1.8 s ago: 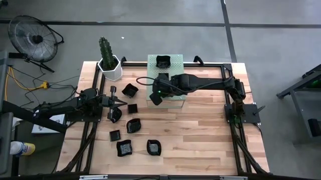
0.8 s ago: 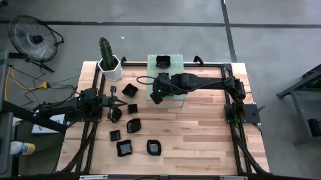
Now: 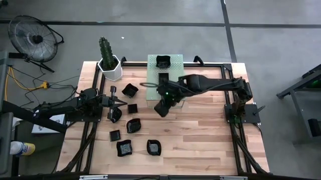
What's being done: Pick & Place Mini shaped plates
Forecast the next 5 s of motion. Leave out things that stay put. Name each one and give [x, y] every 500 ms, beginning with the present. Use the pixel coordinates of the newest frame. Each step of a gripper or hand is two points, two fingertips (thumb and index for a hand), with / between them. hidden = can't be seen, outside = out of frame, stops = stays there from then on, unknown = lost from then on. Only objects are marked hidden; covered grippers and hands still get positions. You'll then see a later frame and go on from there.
robot's right gripper: [160, 107]/[160, 106] [162, 123]/[163, 123] [165, 140]/[165, 139] [158, 149]/[158, 147] [151, 159]/[152, 157] [150, 159]/[150, 156] [152, 160]/[152, 153] [152, 158]/[152, 150] [154, 157]/[152, 150] [154, 156]/[153, 151] [153, 155]/[153, 153]

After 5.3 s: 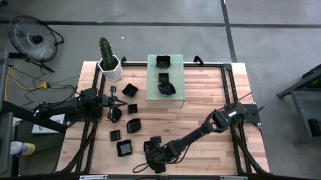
black rounded mini plate: [151, 148] [150, 149] [148, 146] [150, 133] [155, 116] [161, 96] [164, 87] stops
robot's right gripper: [151, 155]/[151, 154] [150, 154]/[150, 154] [148, 152]/[148, 152] [149, 142]/[149, 142] [155, 119]/[155, 119] [162, 99]/[162, 99] [165, 90]/[165, 90] [165, 91]/[165, 91] [165, 93]/[165, 93] stops

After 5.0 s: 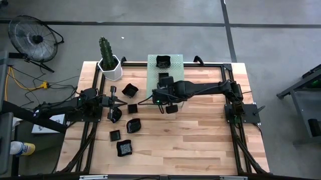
robot's right gripper: [166, 94]/[166, 93] [167, 95]/[166, 92] [168, 95]/[167, 90] [169, 98]/[170, 93] [172, 98]/[173, 93] [178, 105]/[179, 100] [198, 101]/[199, 97] [200, 101]/[200, 96] [202, 105]/[202, 100] [202, 109]/[201, 104] [201, 108]/[201, 103]

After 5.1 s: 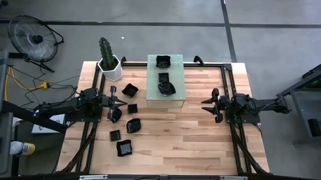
robot's left gripper: [128, 104]/[128, 104] [128, 104]/[128, 104] [128, 104]/[128, 104] [128, 100]/[128, 100] [126, 91]/[126, 91] [126, 85]/[126, 85] [118, 72]/[121, 79] [119, 77]/[122, 83] [122, 84]/[125, 89] [127, 90]/[126, 95] [128, 92]/[126, 98]

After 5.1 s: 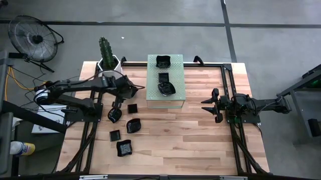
black wavy square mini plate: [130, 91] [130, 91] [130, 92] [129, 93] [129, 93] [129, 93] [129, 93] [129, 93] [129, 90] [129, 83] [132, 75]
robot's left gripper: [127, 93]/[125, 99] [128, 92]/[126, 98] [129, 92]/[126, 97] [129, 93]/[127, 98] [129, 94]/[127, 97] [129, 94]/[127, 97] [129, 94]/[127, 97] [128, 95]/[128, 96] [128, 92]/[128, 92] [127, 85]/[127, 85] [133, 75]/[133, 75]

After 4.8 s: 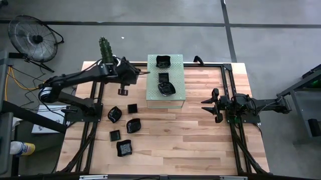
black wavy square mini plate: [130, 78] [137, 71] [146, 64] [155, 58] [159, 56] [160, 57] [162, 58] [162, 59] [162, 61] stops
hand on the left: outside outside outside [124, 179]/[130, 171] [125, 178]/[133, 170] [128, 178]/[137, 168] [130, 178]/[140, 166] stops
hand on the right: outside outside outside [126, 179]/[125, 177] [127, 179]/[128, 175] [129, 179]/[132, 173] [130, 179]/[136, 170] [131, 179]/[137, 170] [132, 179]/[137, 170] [133, 179]/[136, 173] [134, 179]/[135, 175]
robot's left gripper: [131, 79]/[131, 79] [138, 70]/[138, 70] [144, 64]/[144, 64] [150, 59]/[150, 59] [154, 59]/[154, 59] [157, 59]/[157, 59] [157, 61]/[157, 61] [158, 61]/[157, 62] [158, 60]/[155, 61] stops

